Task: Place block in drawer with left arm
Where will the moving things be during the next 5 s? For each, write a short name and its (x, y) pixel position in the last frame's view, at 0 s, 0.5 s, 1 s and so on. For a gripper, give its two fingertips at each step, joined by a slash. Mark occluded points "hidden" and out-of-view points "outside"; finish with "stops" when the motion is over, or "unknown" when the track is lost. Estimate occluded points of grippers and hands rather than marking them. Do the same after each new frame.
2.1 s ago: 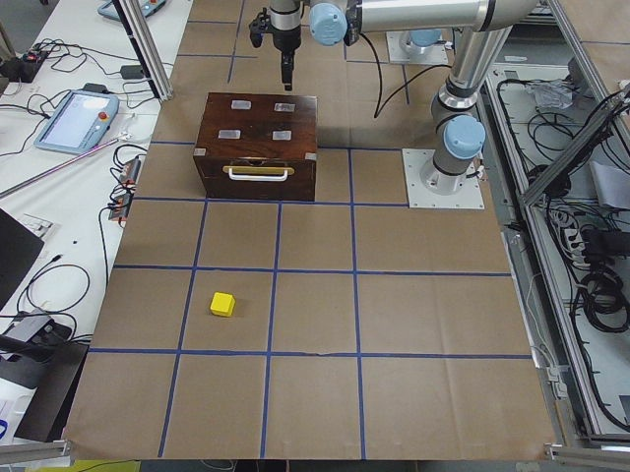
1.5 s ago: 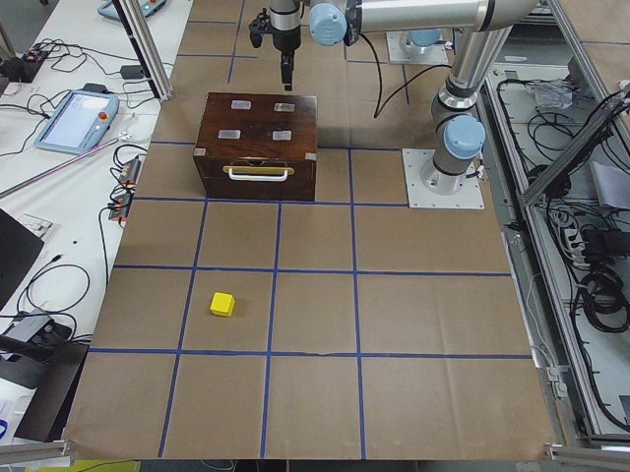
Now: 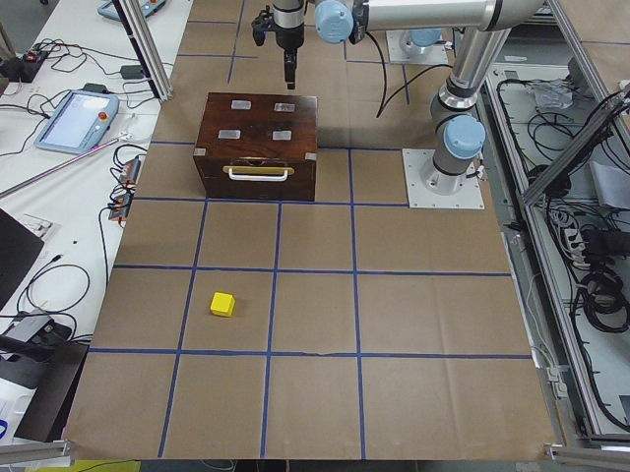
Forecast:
robot's left gripper: (291, 89)/(293, 69) (284, 118)/(283, 96) (277, 170)/(275, 144) (255, 208)/(258, 181) (250, 213)/(251, 184) (254, 210)/(255, 181) (254, 204)/(254, 175) (255, 202)/(256, 174) (257, 203)/(258, 174) (263, 202)/(263, 174) (263, 204)/(262, 175)

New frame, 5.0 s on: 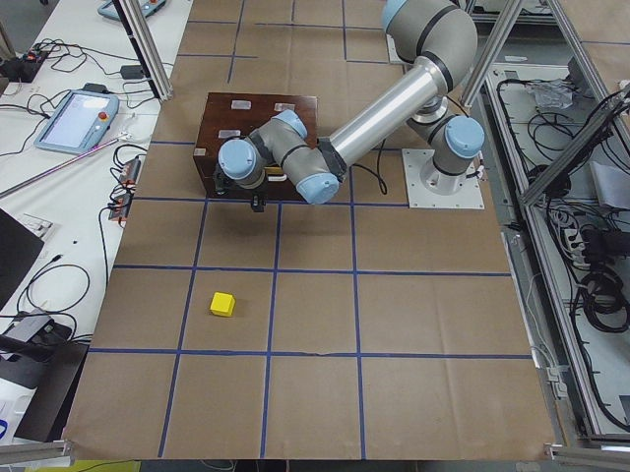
wooden drawer with white handle: (257, 158) (257, 160) (256, 162) (255, 167) (255, 174) (254, 180) (253, 187) (252, 194) stops
robot's left gripper: (263, 203)/(262, 175) (262, 205)/(262, 177) (262, 208)/(262, 180) (263, 218)/(263, 189) (264, 231)/(263, 202) (262, 241)/(261, 212) (259, 252)/(260, 222) (258, 262)/(259, 231) (257, 266)/(258, 235) (239, 279)/(243, 247) (211, 304)/(217, 273)

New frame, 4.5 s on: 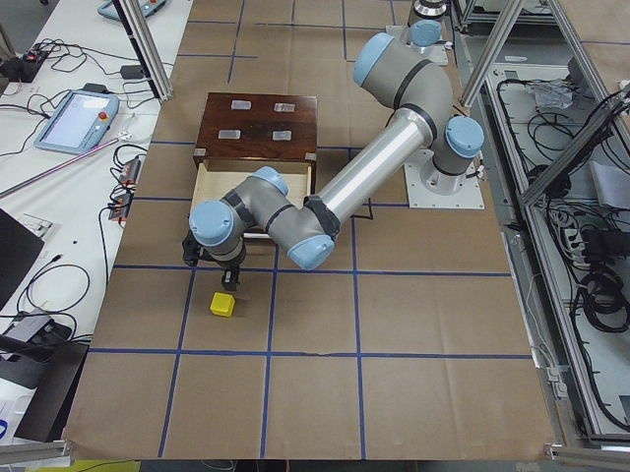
yellow block: (222, 304) (222, 304) (222, 304) (222, 304) (222, 304) (223, 301) (236, 251) (250, 210) (260, 192) stops
robot's left gripper: (237, 281)/(241, 249) (209, 305)/(216, 274) (211, 315)/(218, 285) (213, 317)/(222, 288) (216, 318)/(223, 291) (217, 312)/(222, 295) (225, 271)/(230, 253) (249, 211)/(253, 194) (258, 204)/(261, 188) stops

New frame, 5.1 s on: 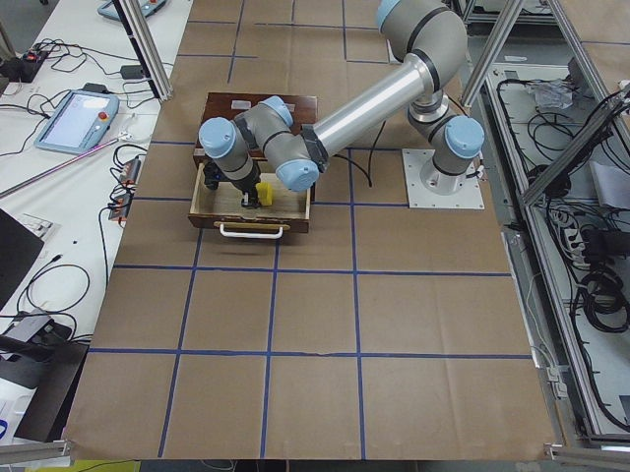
robot's left gripper: (259, 205)/(260, 189) (257, 204)/(258, 189) (256, 205)/(258, 187) (253, 204)/(256, 183) (249, 188)/(253, 162) (264, 141)/(266, 118) (277, 97)/(277, 78) (287, 89)/(287, 71) (287, 92)/(288, 73) stops

